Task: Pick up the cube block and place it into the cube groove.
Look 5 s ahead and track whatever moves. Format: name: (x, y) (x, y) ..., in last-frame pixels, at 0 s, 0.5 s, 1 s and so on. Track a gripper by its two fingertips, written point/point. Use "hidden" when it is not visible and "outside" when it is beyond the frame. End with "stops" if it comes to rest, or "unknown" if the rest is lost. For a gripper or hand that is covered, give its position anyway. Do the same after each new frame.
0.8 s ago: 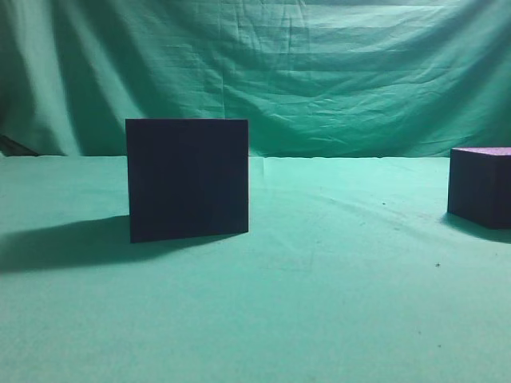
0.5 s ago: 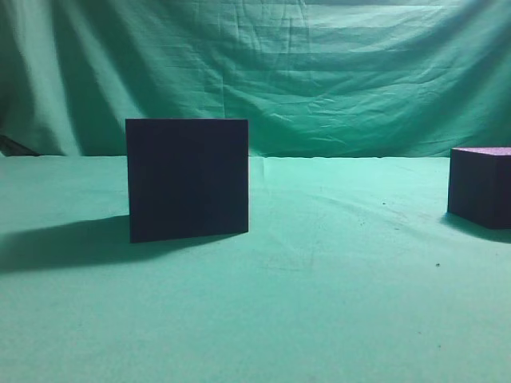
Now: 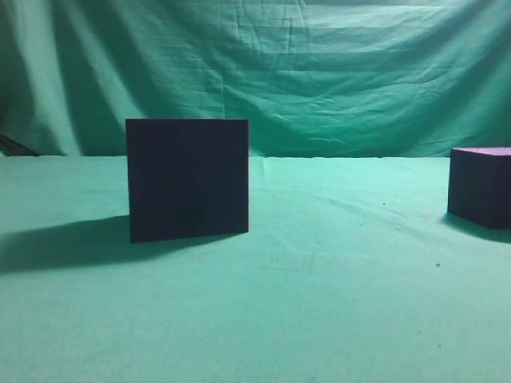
small purple cube: (488, 187) (488, 187) (488, 187) (488, 187) (488, 187) (483, 171) (440, 111) (334, 102) (228, 92) hidden hidden
robot gripper: outside outside outside outside outside (466, 165)/(509, 159) (408, 111)/(481, 109) (297, 97)/(376, 99) (186, 83)/(271, 89) (137, 54)/(244, 70) (125, 34)/(249, 55)

